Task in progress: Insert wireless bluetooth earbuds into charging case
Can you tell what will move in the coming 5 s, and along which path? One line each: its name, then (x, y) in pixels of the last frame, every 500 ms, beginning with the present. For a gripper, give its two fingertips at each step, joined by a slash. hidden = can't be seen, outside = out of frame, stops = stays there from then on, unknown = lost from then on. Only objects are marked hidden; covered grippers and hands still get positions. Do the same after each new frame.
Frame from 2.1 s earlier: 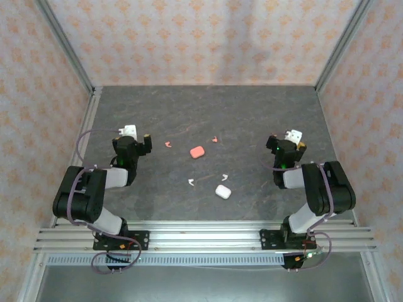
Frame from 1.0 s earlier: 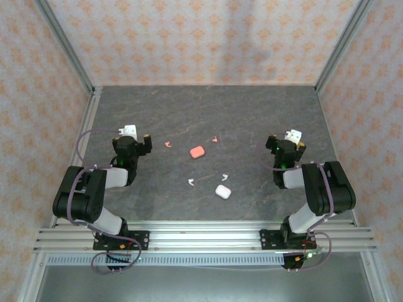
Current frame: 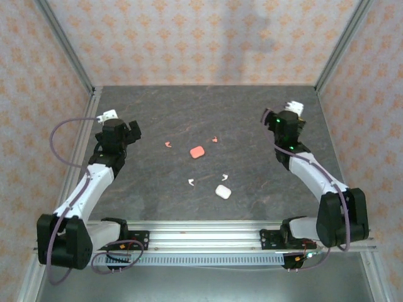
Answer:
pink charging case: (197, 152) (197, 152) (197, 152) (197, 152) hidden hidden hidden (193, 117) (193, 117) (190, 117) (186, 110)
robot's left gripper: (108, 129)/(132, 123) (113, 146)/(136, 138) (128, 155)/(146, 150) (132, 154)/(150, 150) (134, 153)/(152, 150) (152, 140)/(169, 146) (183, 116)/(197, 125) (184, 114)/(197, 122) (184, 113)/(196, 121) (191, 113)/(199, 117) (193, 114)/(196, 115)
robot's right gripper: (267, 113)/(291, 115) (191, 151)/(210, 139) (192, 158)/(208, 149) (190, 160)/(205, 151) (191, 158)/(200, 154) (185, 136)/(195, 135) (183, 119)/(192, 122) (186, 115)/(193, 120) (186, 115)/(193, 120) (186, 116)/(192, 121) (187, 116)/(196, 121)

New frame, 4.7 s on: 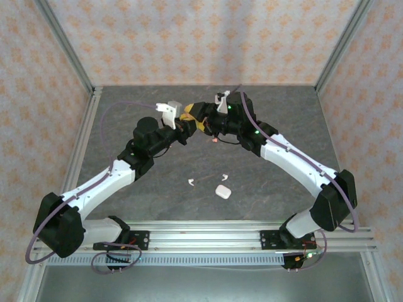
pink charging case: (190, 116) (183, 106) (184, 109) (187, 111) (190, 112) (191, 112) (192, 118) (201, 131) (197, 147) (196, 148) (191, 151)
robot's left gripper: (195, 115)/(198, 117) (188, 109)/(190, 110) (190, 110)/(191, 112) (191, 118)/(192, 119) (196, 119)/(197, 120) (197, 119)/(198, 120) (192, 123)/(198, 129) (180, 137)/(188, 147) (190, 147)/(193, 156) (193, 149)/(194, 154) (187, 154)/(187, 154)
robot's right gripper: (186, 116)/(192, 121) (199, 111)/(209, 115) (204, 115)/(212, 110) (195, 111)/(198, 107) (193, 116)/(194, 112) (193, 117)/(192, 114) (195, 122)/(196, 120) (202, 136)/(203, 133) (197, 149)/(198, 145) (196, 150)/(196, 146) (194, 152)/(196, 144)

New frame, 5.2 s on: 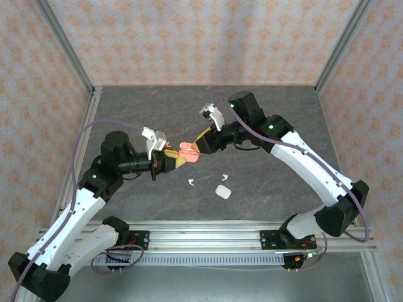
pink charging case: (189, 152) (173, 150) (150, 147) (150, 150) (150, 151) (151, 151) (152, 150) (155, 148) (168, 138) (173, 128) (174, 123)
robot's left gripper: (184, 158)/(184, 158) (169, 157)/(169, 157) (149, 156)/(149, 156) (149, 159)/(150, 159) (150, 159)/(150, 159) (150, 160)/(151, 160) (151, 160)/(151, 160) (153, 157)/(154, 157) (167, 147)/(167, 147) (174, 136)/(175, 136) (176, 131)/(176, 131)
robot's right gripper: (194, 149)/(197, 141) (192, 140)/(199, 132) (180, 137)/(188, 133) (167, 143)/(175, 139) (161, 144)/(170, 138) (162, 146)/(167, 142) (167, 146)/(171, 143) (193, 135)/(197, 134) (194, 119)/(198, 118) (184, 113)/(188, 111) (175, 114)/(179, 113)

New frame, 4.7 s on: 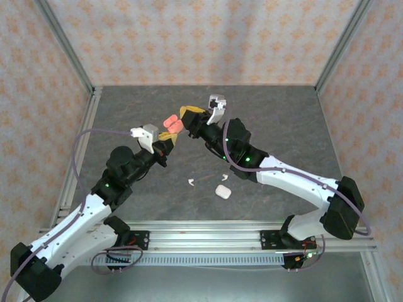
pink charging case: (174, 125) (174, 122) (174, 120) (175, 118) (175, 119) (175, 119) (176, 120) (179, 122) (181, 128) (181, 133) (182, 137)
pink earbud: hidden hidden hidden hidden hidden hidden hidden (214, 177) (238, 172) (254, 169) (254, 169)
robot's left gripper: (174, 134)/(174, 134) (176, 130)/(176, 130) (177, 127)/(177, 127) (177, 127)/(177, 127) (177, 127)/(177, 127) (177, 128)/(178, 128) (178, 129)/(178, 129) (182, 132)/(182, 132) (182, 136)/(182, 136) (182, 143)/(182, 143) (184, 147)/(184, 147)
robot's right gripper: (180, 111)/(184, 110) (174, 116)/(177, 115) (173, 116)/(177, 115) (173, 117)/(177, 115) (173, 117)/(176, 116) (174, 124)/(179, 121) (172, 127)/(179, 123) (174, 123)/(186, 115) (205, 127)/(217, 123) (247, 143)/(258, 143) (248, 162)/(258, 162)

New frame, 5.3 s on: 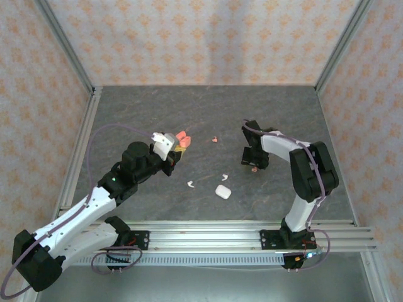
pink charging case: (183, 140) (183, 140) (183, 140) (183, 140) (183, 140) (185, 143) (193, 156) (192, 158) stops
robot's left gripper: (183, 148)/(183, 148) (183, 148)/(183, 148) (183, 147)/(183, 147) (184, 148)/(184, 148) (185, 148)/(185, 148) (184, 147)/(184, 147) (184, 151)/(184, 151) (180, 148)/(185, 153) (163, 148)/(172, 150) (161, 152)/(169, 154) (161, 153)/(170, 155)
robot's right gripper: (245, 166)/(256, 167) (237, 168)/(247, 167) (235, 159)/(243, 157) (245, 166)/(255, 166) (244, 170)/(254, 170) (246, 174)/(253, 174) (248, 174)/(253, 174) (240, 163)/(250, 163) (190, 153)/(199, 147) (188, 159)/(195, 153) (192, 160)/(194, 159)

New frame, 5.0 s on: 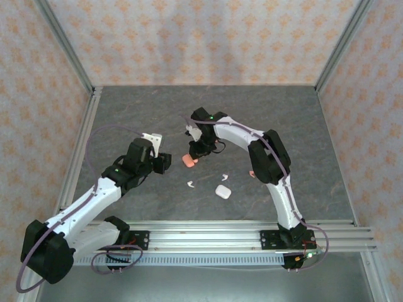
pink charging case: (190, 160) (197, 153) (204, 146) (211, 140) (212, 142) (213, 145) (215, 154) (213, 156) (219, 159) (218, 158) (218, 154)
robot's left gripper: (161, 153)/(170, 155) (183, 150)/(190, 160) (201, 143)/(205, 157) (208, 142)/(209, 155) (210, 141)/(212, 147) (197, 135)/(203, 144) (184, 136)/(192, 143) (180, 140)/(189, 148) (182, 143)/(191, 151) (181, 146)/(189, 154) (179, 147)/(187, 156)
robot's right gripper: (192, 160)/(194, 159) (198, 146)/(200, 146) (210, 140)/(212, 140) (212, 141)/(214, 141) (211, 142)/(213, 142) (214, 145)/(215, 145) (213, 158)/(215, 158) (204, 154)/(214, 157) (208, 145)/(219, 147) (212, 153)/(228, 153) (213, 161)/(223, 161)

